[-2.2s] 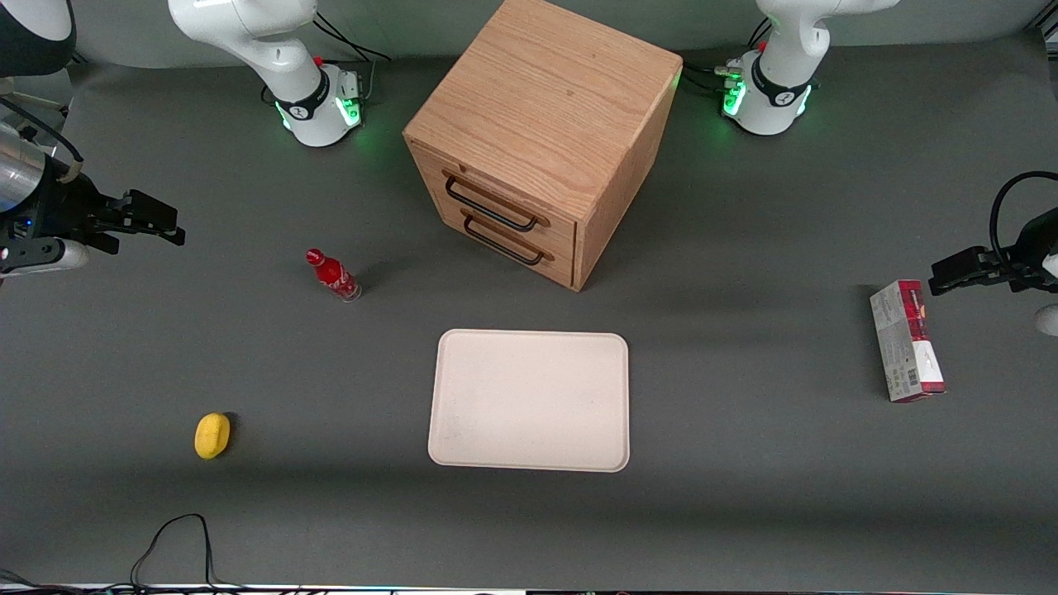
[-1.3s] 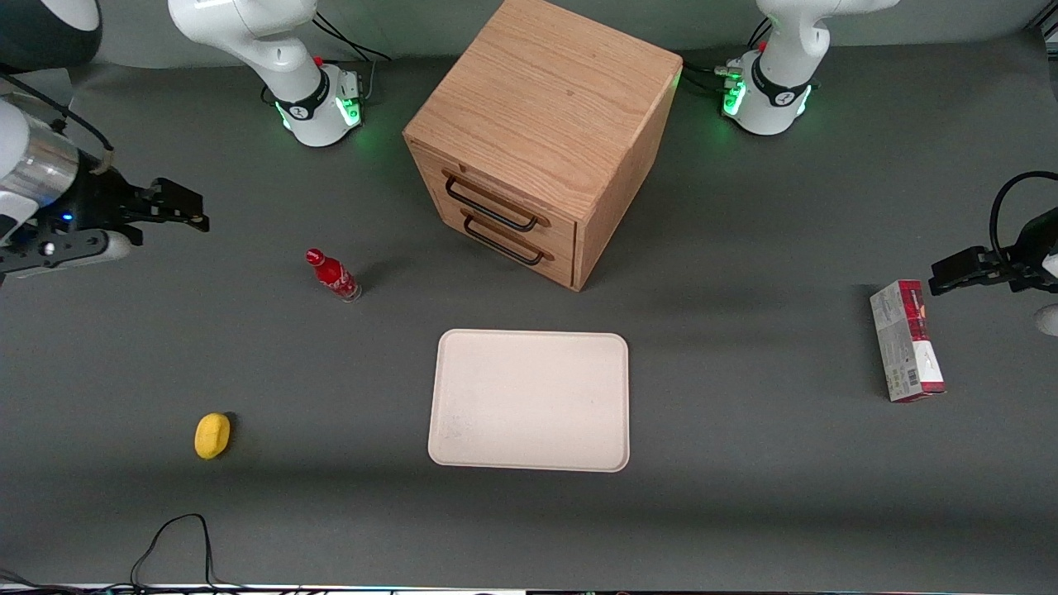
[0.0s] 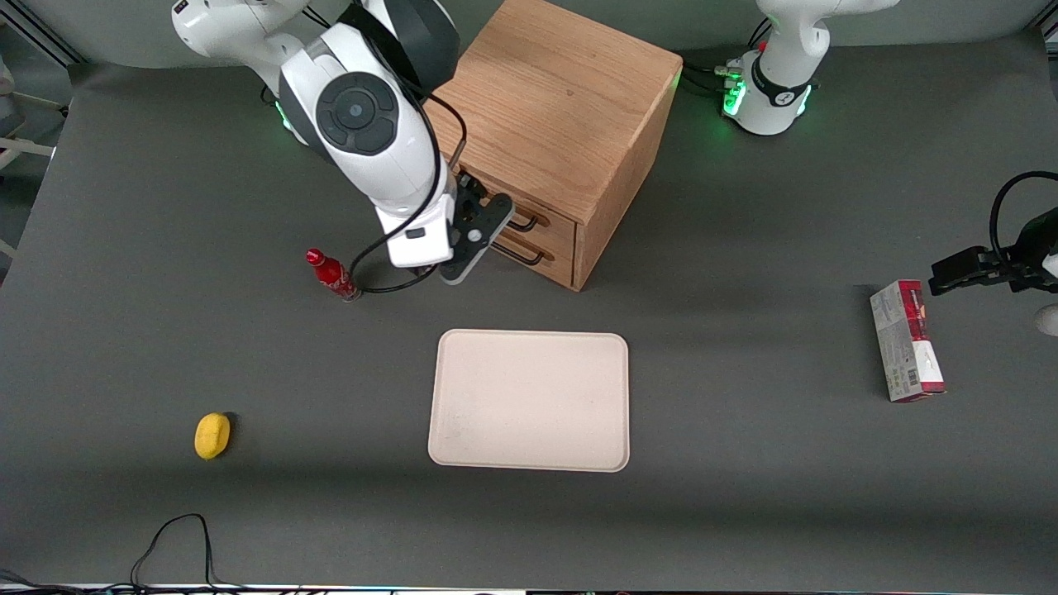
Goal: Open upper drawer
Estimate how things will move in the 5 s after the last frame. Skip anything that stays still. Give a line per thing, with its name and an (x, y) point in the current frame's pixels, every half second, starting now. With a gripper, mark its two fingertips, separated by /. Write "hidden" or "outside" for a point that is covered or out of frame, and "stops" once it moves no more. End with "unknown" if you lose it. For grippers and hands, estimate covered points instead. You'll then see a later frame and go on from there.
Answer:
wooden upper drawer with black handle: (534, 142) (534, 142) (534, 142) (534, 142) (534, 142) (532, 145) (530, 149) (527, 152) (518, 167) (508, 182) (498, 198)
gripper: (436, 263)/(472, 217) (459, 263)/(486, 214) (461, 260)/(485, 212) (463, 256)/(487, 209) (466, 252)/(489, 205) (468, 253)/(491, 208) (467, 255)/(490, 210) (458, 265)/(483, 221) (450, 278)/(475, 234) (441, 293)/(465, 248) (427, 317)/(453, 272)

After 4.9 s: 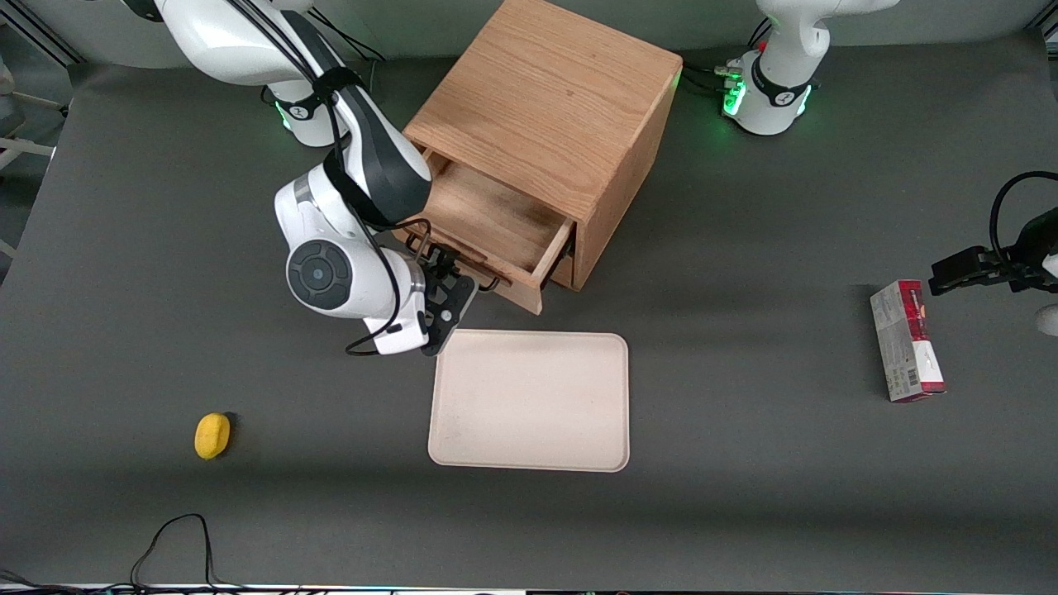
wooden upper drawer with black handle: (499, 195) (487, 213) (478, 226) (472, 236) (466, 247) (461, 253) (459, 257) (457, 261) stops
gripper: (429, 314)/(454, 269) (419, 335)/(446, 290) (407, 352)/(435, 307) (401, 363)/(429, 318) (391, 374)/(421, 330) (383, 380)/(414, 336) (374, 386)/(405, 343) (369, 391)/(401, 348) (365, 394)/(398, 350) (330, 382)/(366, 335) (204, 353)/(253, 314)

